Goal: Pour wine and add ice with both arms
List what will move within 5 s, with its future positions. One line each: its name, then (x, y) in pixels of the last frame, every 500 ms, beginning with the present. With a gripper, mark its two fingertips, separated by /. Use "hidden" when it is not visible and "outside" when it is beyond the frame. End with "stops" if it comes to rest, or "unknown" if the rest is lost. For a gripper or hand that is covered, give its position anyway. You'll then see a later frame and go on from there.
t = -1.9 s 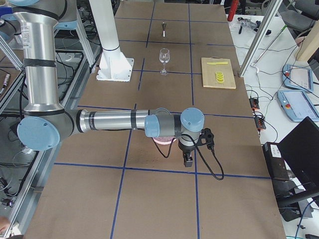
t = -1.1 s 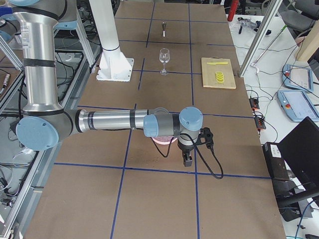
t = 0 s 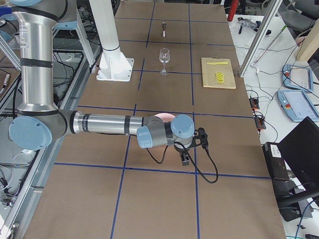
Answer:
robot's left gripper: outside/(180, 3) outside/(182, 4) (182, 9)/(177, 13) (174, 14)/(170, 19) (169, 20)/(166, 25) (165, 24)/(161, 29) (161, 29)/(157, 33) (161, 29)/(157, 34) (163, 29)/(160, 34) (165, 28)/(163, 33) (166, 30)/(164, 35)
robot's right gripper: (180, 144)/(184, 161) (179, 141)/(183, 157) (179, 140)/(183, 156) (179, 139)/(183, 156) (179, 137)/(183, 154) (177, 136)/(181, 152) (176, 135)/(179, 152) stops

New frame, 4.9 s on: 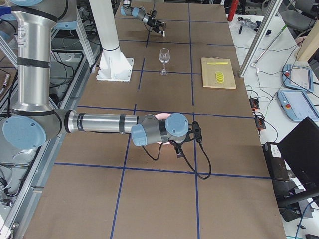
steel jigger: (164, 29) (164, 29) (164, 29) (164, 29) (164, 29) (164, 28) (164, 27) (163, 30) (162, 35) (162, 40) (162, 42)
robot's left gripper: (166, 30)/(164, 35) (166, 30)/(165, 34) (166, 31)/(166, 33) (166, 32)/(165, 34) (166, 32)/(166, 34) (166, 31)/(166, 32) (166, 30)/(165, 31) (165, 32)/(164, 34) (164, 37)/(163, 39) (163, 44)/(162, 46) (167, 46)/(165, 48)

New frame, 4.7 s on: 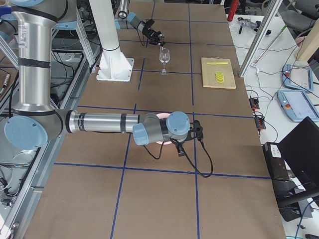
steel jigger: (161, 42) (163, 42) (165, 43) (166, 43) (167, 42) (167, 42) (168, 42) (169, 42) (169, 42) stops
robot's left gripper: (164, 45)/(163, 47) (167, 46)/(166, 48) (168, 47)/(166, 49) (169, 47)/(168, 49) (170, 47)/(169, 49) (171, 45)/(170, 47) (172, 45)/(170, 47) (172, 43)/(170, 45) (173, 43)/(171, 44) stops
robot's right gripper: (176, 134)/(180, 151) (176, 134)/(180, 150) (176, 133)/(180, 150) (176, 133)/(180, 150) (176, 132)/(181, 148) (177, 131)/(181, 148) (177, 131)/(181, 147) (177, 129)/(182, 145) (177, 127)/(182, 143) stops

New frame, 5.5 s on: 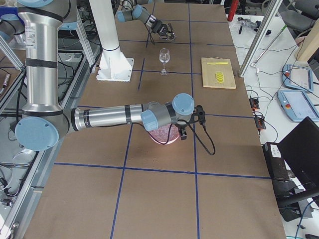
steel jigger: (171, 36) (171, 34) (171, 31) (170, 31) (169, 32) (168, 32) (167, 33) stops
robot's left gripper: (175, 39)/(174, 42) (174, 38)/(173, 41) (173, 33)/(172, 35) (172, 33)/(172, 34) (171, 34)/(170, 36) (170, 35)/(169, 36) stops
robot's right gripper: (178, 120)/(181, 135) (177, 117)/(180, 132) (178, 117)/(181, 132) (178, 116)/(181, 131) (178, 115)/(182, 130) (178, 114)/(182, 129) stops

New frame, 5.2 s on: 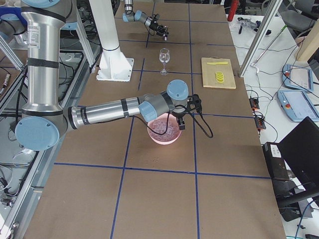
robot's left gripper: (168, 36)/(167, 38) (167, 34)/(164, 39) (164, 30)/(160, 35) (167, 22)/(163, 27) (174, 15)/(169, 21) (183, 12)/(178, 18) (182, 14)/(177, 18) (179, 14)/(175, 17) stops
robot's right gripper: (177, 112)/(180, 127) (177, 112)/(180, 127) (177, 112)/(180, 127) (177, 112)/(180, 127) (177, 112)/(181, 127) (177, 114)/(181, 129) (174, 116)/(177, 130) (169, 118)/(170, 131) (167, 120)/(166, 132) (166, 125)/(165, 135) (166, 129)/(166, 133)

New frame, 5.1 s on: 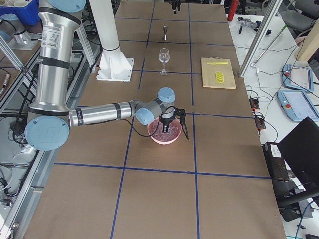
clear ice cube: (165, 132) (168, 112) (170, 91) (168, 71) (165, 51) (164, 49) (164, 50) (164, 53) (164, 58) (164, 59) (164, 60)
robot's left gripper: (179, 14)/(175, 16) (179, 13)/(175, 16) (179, 13)/(175, 15) (178, 13)/(174, 16) (178, 13)/(174, 15) (178, 13)/(174, 15) (178, 13)/(174, 15) (178, 13)/(174, 15) (178, 12)/(175, 15) (180, 10)/(176, 14) (182, 2)/(178, 7)
robot's right gripper: (166, 129)/(166, 133) (167, 117)/(167, 120) (173, 89)/(172, 93) (169, 61)/(167, 65) (164, 47)/(163, 50) (163, 45)/(161, 48) (164, 46)/(162, 49) (168, 44)/(163, 53) (176, 59)/(171, 70) (180, 89)/(178, 102) (178, 119)/(179, 134)

